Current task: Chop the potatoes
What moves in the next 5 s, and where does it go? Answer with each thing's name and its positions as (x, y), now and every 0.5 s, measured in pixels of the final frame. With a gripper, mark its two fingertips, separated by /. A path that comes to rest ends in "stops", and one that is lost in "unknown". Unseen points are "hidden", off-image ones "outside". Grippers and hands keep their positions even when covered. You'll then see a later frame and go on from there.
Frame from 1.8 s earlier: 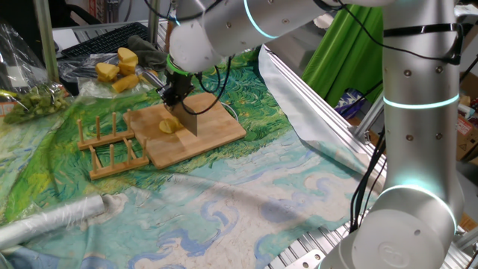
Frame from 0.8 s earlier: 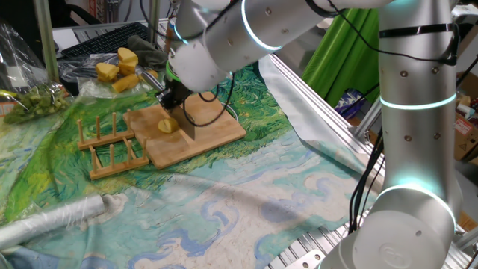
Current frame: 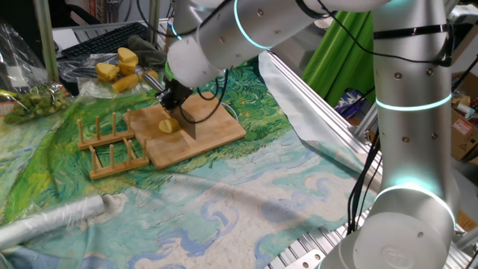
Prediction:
steel cleaver: (176, 114) (175, 114) (176, 113) (174, 113) (174, 115) (176, 117) (175, 114) (176, 109) (179, 105) stops

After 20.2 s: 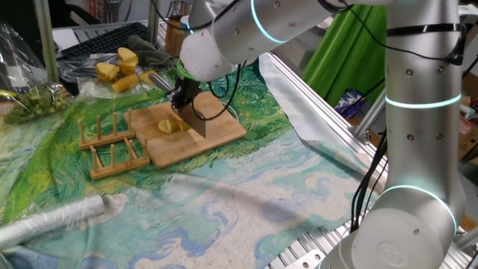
steel cleaver: (185, 113) (185, 115) (188, 113) (191, 111) (191, 112) (190, 113) (190, 114) (189, 113) (184, 109) (177, 106) (163, 105)
gripper: (177, 112)/(177, 111) (177, 113)/(177, 113) (178, 112)/(178, 111) (181, 109)/(181, 109) (181, 110)/(182, 109) (181, 112)/(181, 112) (180, 114)/(180, 114) (181, 112)/(182, 112) (179, 108)/(180, 108) (169, 104)/(170, 103) (157, 100)/(157, 99)

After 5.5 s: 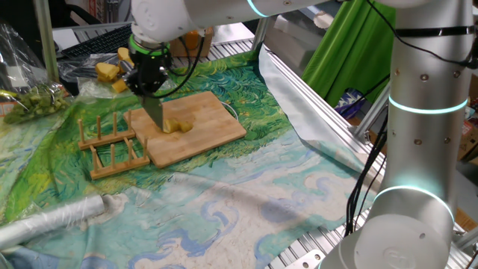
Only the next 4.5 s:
steel cleaver: (149, 104) (139, 107) (135, 111) (131, 118) (129, 129) (130, 132) (130, 136) (131, 140) stops
gripper: (139, 102)/(139, 102) (131, 104)/(131, 104) (126, 108)/(126, 108) (123, 113)/(124, 113) (122, 122)/(123, 122) (123, 125)/(123, 125) (125, 129)/(125, 129) (123, 132)/(124, 131) stops

